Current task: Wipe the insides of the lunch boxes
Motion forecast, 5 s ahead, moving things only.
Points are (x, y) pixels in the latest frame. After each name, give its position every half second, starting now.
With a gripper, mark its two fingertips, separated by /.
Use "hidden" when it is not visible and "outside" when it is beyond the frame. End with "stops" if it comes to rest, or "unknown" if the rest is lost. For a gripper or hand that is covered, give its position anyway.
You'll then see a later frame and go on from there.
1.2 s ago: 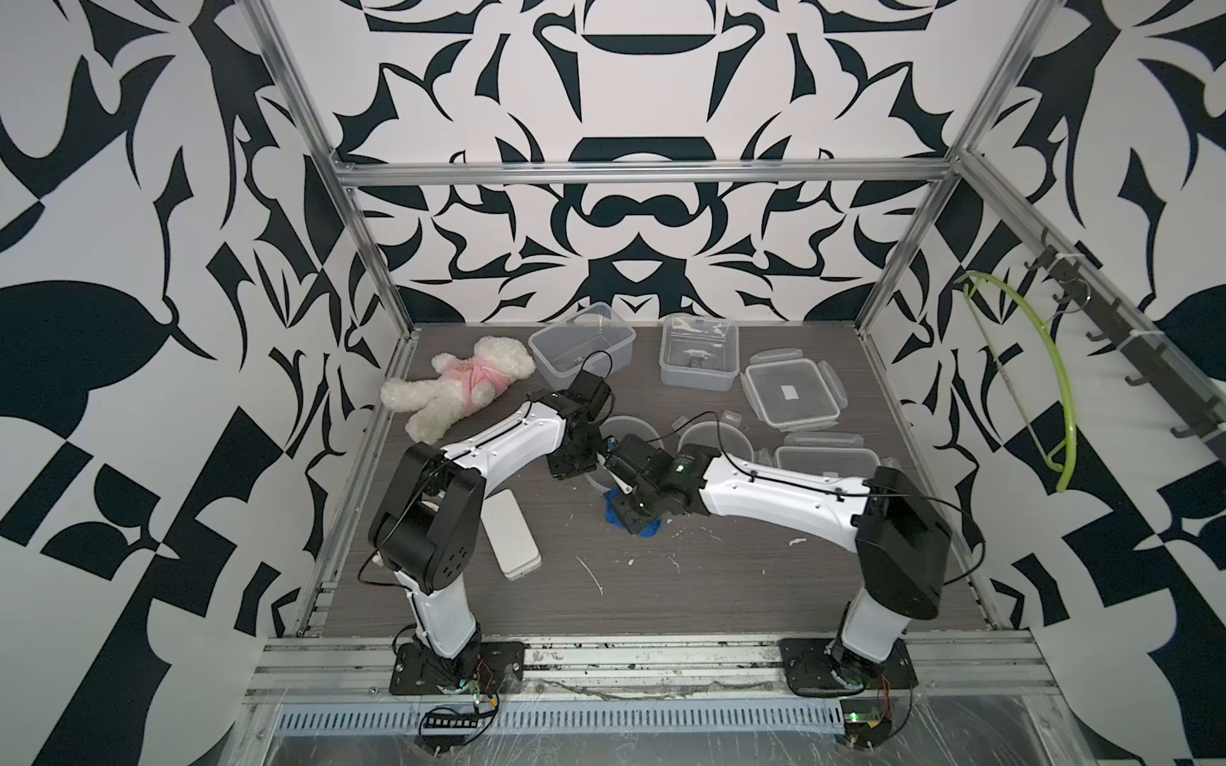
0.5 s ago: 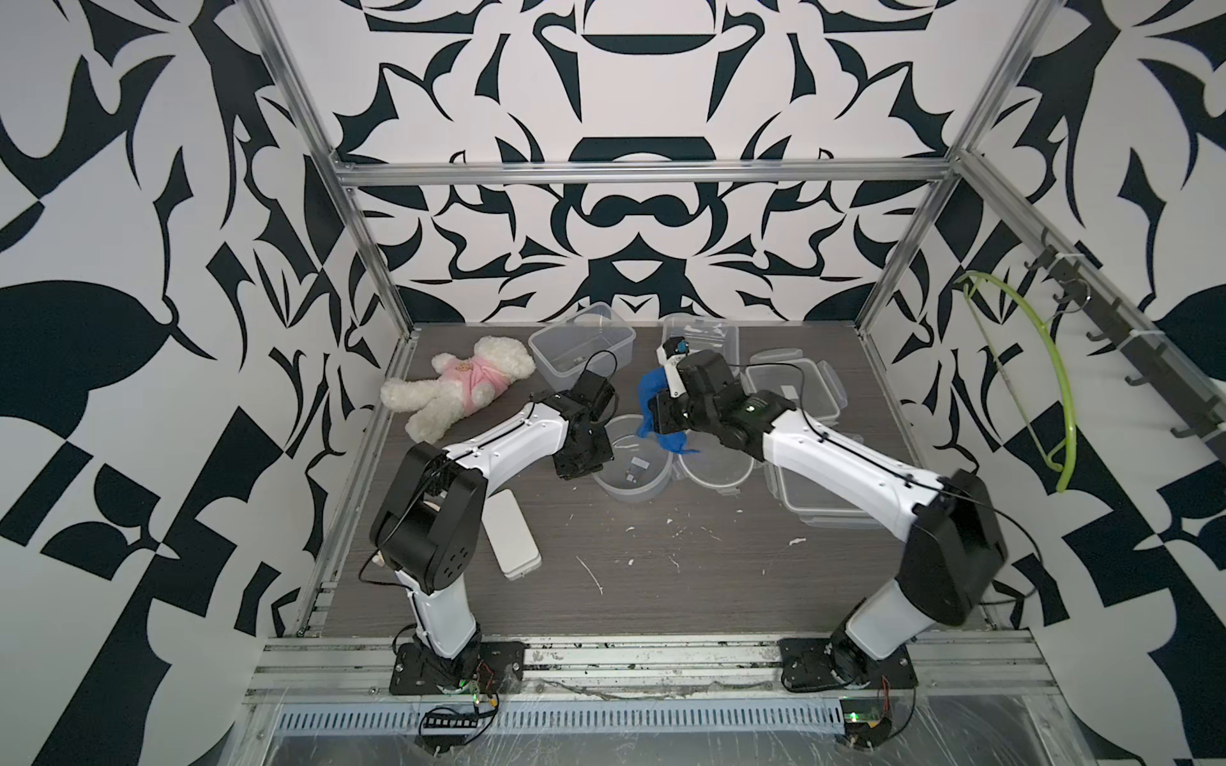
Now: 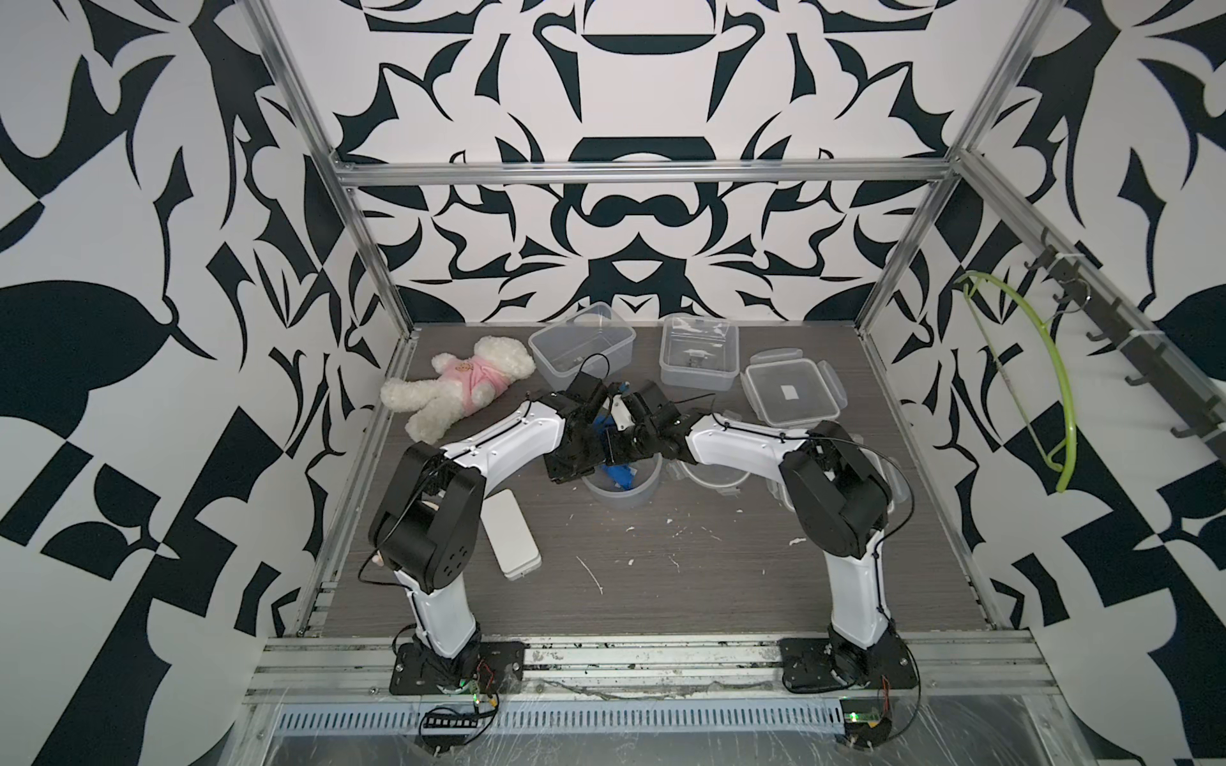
blue cloth: (613, 456) (626, 448) (623, 471) (617, 481) (610, 471) (615, 474) (652, 466) (707, 416) (675, 523) (675, 562) (680, 557)
round clear lunch box: (623, 463) (625, 450) (629, 464) (628, 470) (620, 462) (626, 466) (636, 472) (629, 455) (610, 447) stops
robot's left gripper: (583, 475)/(587, 473) (586, 462)/(589, 461) (595, 467)/(598, 466) (582, 479)/(585, 478) (584, 471)/(588, 470) (583, 475)/(586, 473) (602, 477)/(606, 476) (588, 465)/(591, 464) (562, 453)/(565, 452) (555, 451)/(578, 444) (546, 447)/(572, 435)
robot's right gripper: (595, 453)/(598, 453) (614, 436)/(617, 435) (652, 457)/(655, 454) (610, 502)/(612, 500) (592, 463)/(595, 463) (597, 483)/(600, 483) (667, 483)/(670, 481) (712, 412)/(716, 411) (668, 547)/(679, 541) (664, 537)/(708, 514) (693, 493)/(742, 470)

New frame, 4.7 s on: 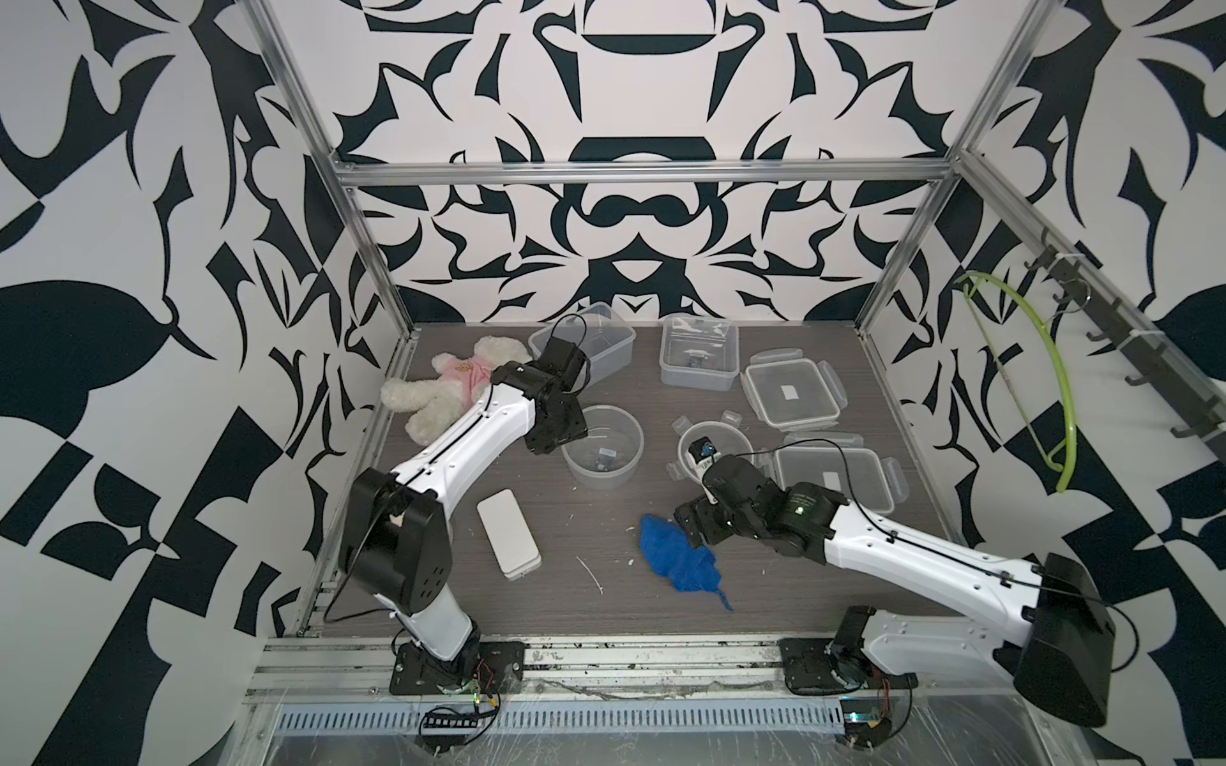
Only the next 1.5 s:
robot's left gripper: (552, 443)/(576, 433) (513, 448)/(562, 426) (464, 438)/(514, 427) (420, 419)/(469, 406)
robot's right gripper: (678, 515)/(723, 492) (712, 469)/(766, 449) (767, 461)/(818, 453) (781, 438)/(832, 441)

